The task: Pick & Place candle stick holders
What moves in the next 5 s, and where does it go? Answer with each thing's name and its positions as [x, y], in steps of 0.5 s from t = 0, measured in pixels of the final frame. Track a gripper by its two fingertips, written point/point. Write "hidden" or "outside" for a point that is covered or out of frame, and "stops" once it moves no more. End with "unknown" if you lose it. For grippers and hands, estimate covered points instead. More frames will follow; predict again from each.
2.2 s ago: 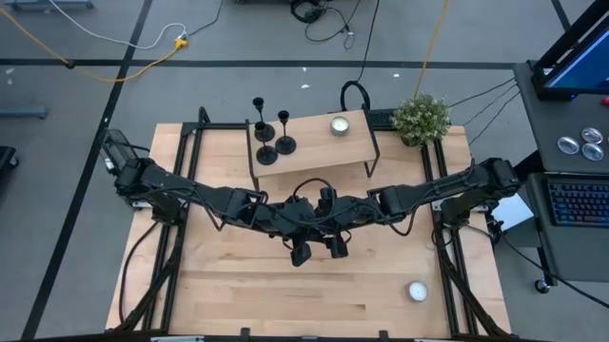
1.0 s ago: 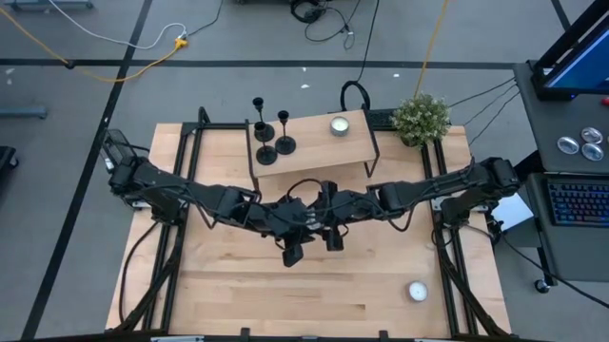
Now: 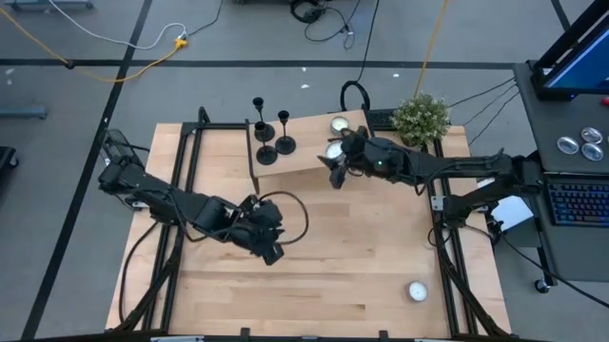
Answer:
robot's left gripper: [283, 225]/[285, 231] [279, 229]/[282, 233] [283, 230]/[285, 235] [284, 230]/[286, 235] [284, 230]/[286, 235] [284, 231]/[286, 235] [284, 228]/[287, 233] [288, 225]/[291, 230] [262, 204]/[265, 209] [244, 201]/[246, 206] [243, 203]/[245, 208]
robot's right gripper: [317, 158]/[326, 143] [318, 148]/[330, 138] [322, 146]/[336, 137] [324, 142]/[338, 133] [324, 142]/[337, 133] [320, 141]/[332, 129] [356, 210]/[359, 194] [380, 244]/[379, 228] [415, 267]/[413, 250] [418, 285]/[418, 269] [422, 287]/[425, 272]

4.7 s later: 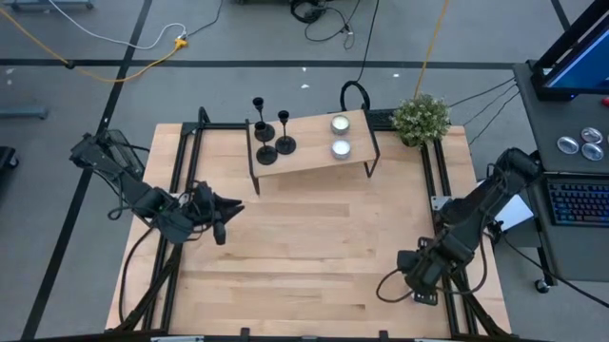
purplish tin with white candle: [417, 292] [417, 292] [417, 292] [417, 292] [403, 266] [386, 235] [369, 203] hidden hidden hidden hidden
robot's left gripper: [243, 203]/[245, 208] [243, 204]/[245, 208] [243, 204]/[245, 208] [243, 204]/[245, 208] [243, 204]/[245, 209] [244, 209]/[246, 214] [244, 211]/[245, 216] [240, 213]/[239, 218] stops
robot's right gripper: [420, 288]/[421, 273] [422, 286]/[425, 272] [421, 283]/[424, 273] [421, 281]/[422, 276] [418, 278]/[418, 277] [390, 257]/[390, 257] [375, 200]/[375, 200] [372, 152]/[372, 152] [370, 127]/[370, 127] [365, 130]/[365, 130] [363, 130]/[364, 129]

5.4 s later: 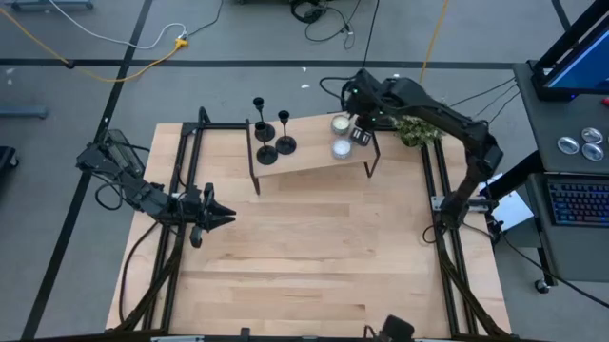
robot's left gripper: [236, 215]/[235, 221] [235, 220]/[234, 225] [237, 216]/[236, 222] [243, 202]/[242, 208] [228, 199]/[227, 205] [227, 204]/[226, 210] [223, 200]/[222, 206] [232, 211]/[230, 216] stops
robot's right gripper: [360, 126]/[362, 122] [362, 142]/[363, 142] [364, 177]/[364, 177] [369, 191]/[369, 191] [377, 191]/[377, 191] [383, 191]/[383, 191] [385, 194]/[385, 194] [382, 198]/[382, 198] [381, 199]/[381, 199] [380, 199]/[380, 199] [382, 192]/[382, 192]

